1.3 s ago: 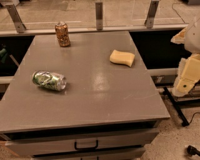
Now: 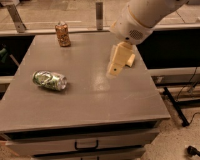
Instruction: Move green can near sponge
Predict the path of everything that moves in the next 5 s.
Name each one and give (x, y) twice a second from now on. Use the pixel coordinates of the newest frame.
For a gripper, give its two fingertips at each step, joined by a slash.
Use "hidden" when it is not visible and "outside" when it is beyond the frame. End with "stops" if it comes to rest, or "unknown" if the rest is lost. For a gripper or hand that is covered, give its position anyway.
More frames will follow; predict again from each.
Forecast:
crumpled green can: (49, 81) (49, 81) (49, 81) (49, 81) (49, 81) (54, 79) (71, 68) (82, 58) (91, 51) (98, 48) (99, 48)
robot gripper: (110, 77)/(111, 30) (86, 83)/(89, 37) (62, 89)/(68, 45) (55, 95)/(62, 53) (52, 94)/(57, 65) (56, 88)/(59, 71) (72, 76)/(75, 60) (84, 65)/(86, 51) (93, 58)/(94, 44) (101, 54)/(101, 42) (103, 53)/(102, 41)

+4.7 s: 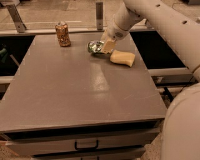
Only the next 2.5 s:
robot gripper: (103, 53)/(103, 41) (102, 53)/(102, 41) (102, 53)/(101, 41) (102, 55)/(102, 39) (106, 59)/(105, 35) (116, 53)/(118, 20)

